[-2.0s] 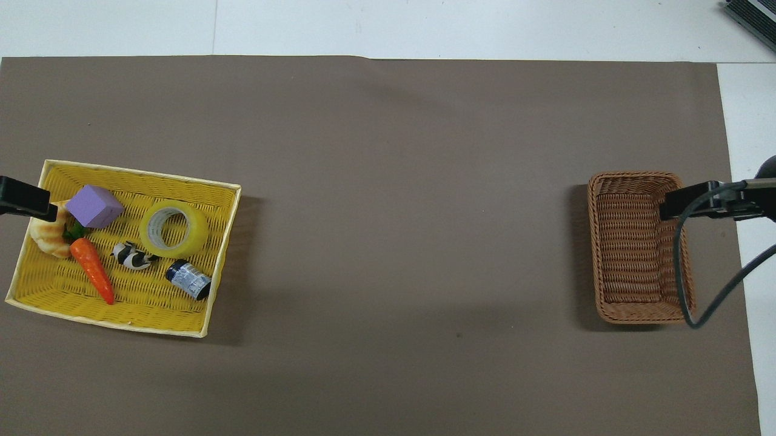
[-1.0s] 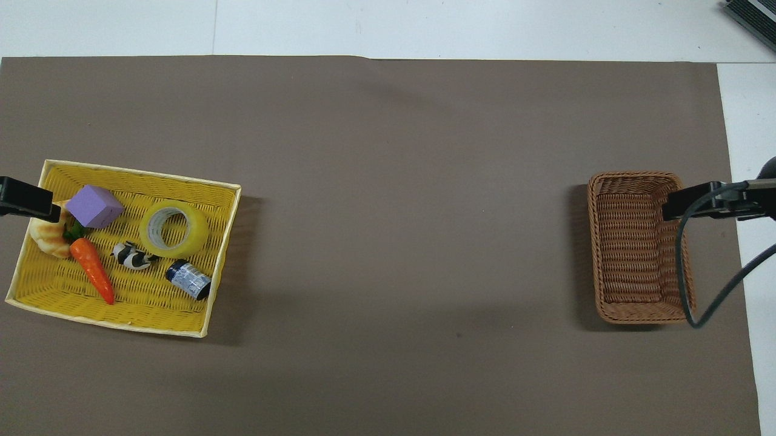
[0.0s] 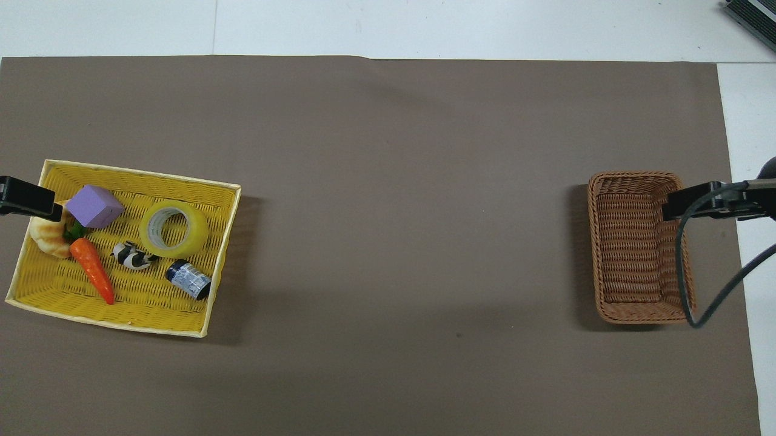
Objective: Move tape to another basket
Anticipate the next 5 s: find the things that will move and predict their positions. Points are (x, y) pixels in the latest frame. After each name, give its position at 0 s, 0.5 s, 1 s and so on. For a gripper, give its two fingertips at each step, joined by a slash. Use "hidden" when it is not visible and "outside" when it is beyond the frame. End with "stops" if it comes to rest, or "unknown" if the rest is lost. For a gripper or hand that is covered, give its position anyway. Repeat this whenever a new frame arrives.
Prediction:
yellow tape roll: (175, 229) (175, 229) (175, 229) (175, 229) (175, 229) (175, 229) (175, 229) (164, 218) (138, 201) (159, 193) (215, 192)
robot's left gripper: (52, 212)/outside (67, 212)/(1, 209) (80, 202)/(18, 201) (113, 207)/(59, 206) (146, 214)/(99, 213) (162, 223)/(129, 224) (160, 232)/(150, 232) (149, 219)/(138, 219) (124, 205)/(113, 206) (164, 200)/(153, 203) (264, 197)/(253, 201)
robot's right gripper: (729, 210)/(662, 210) (730, 210)/(662, 210) (730, 210)/(662, 210) (730, 210)/(662, 210) (730, 210)/(662, 210) (730, 210)/(662, 210) (730, 210)/(662, 210) (730, 210)/(662, 210) (733, 209)/(665, 208) (667, 192)/(602, 196) (541, 198)/(484, 192)

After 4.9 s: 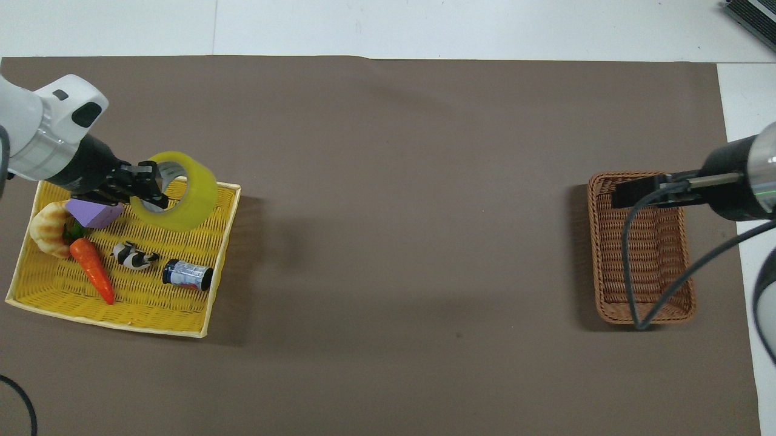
yellow tape roll: (175, 191) (347, 194) (393, 208) (420, 211) (430, 204) (439, 203) (457, 196) (493, 184) (566, 175) (635, 220) (634, 244)
robot's left gripper: (240, 196)/(229, 200) (331, 204)/(321, 208) (386, 217)/(376, 221) (405, 225)/(394, 229) (412, 211)/(401, 217) (422, 191)/(381, 214) (356, 158)/(315, 188) (247, 155)/(203, 181) (154, 163)/(101, 177) (107, 185)/(42, 187) (94, 196)/(27, 196)
robot's right gripper: (562, 195)/(502, 192) (500, 204)/(449, 190) (470, 210)/(425, 192) (468, 208)/(423, 194) (453, 207)/(425, 200) (447, 209)/(435, 205) (449, 203)/(449, 203) (543, 178)/(543, 178) (616, 200)/(616, 200) (632, 238)/(632, 238) (629, 245)/(629, 245)

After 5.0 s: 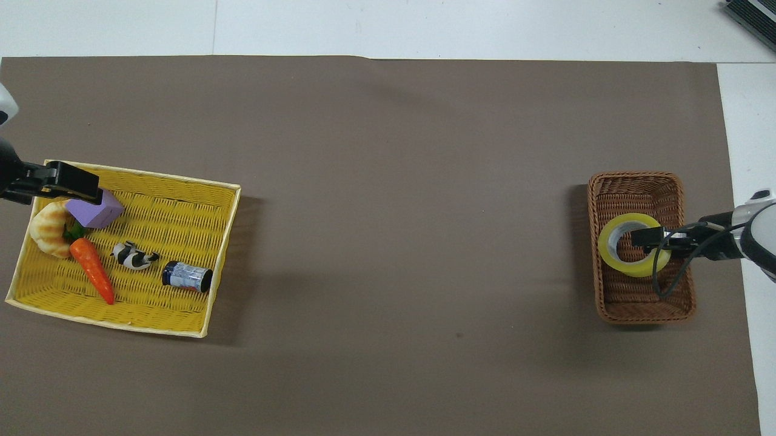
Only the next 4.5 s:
robot's right gripper: (630, 246)/(630, 246) (639, 251)/(627, 248) (664, 237)/(634, 230) (701, 196)/(664, 193) (682, 180)/(633, 173) (627, 197)/(572, 185) (669, 212)/(604, 197) (701, 229)/(632, 216) (728, 222)/(658, 219) (729, 224)/(660, 220)

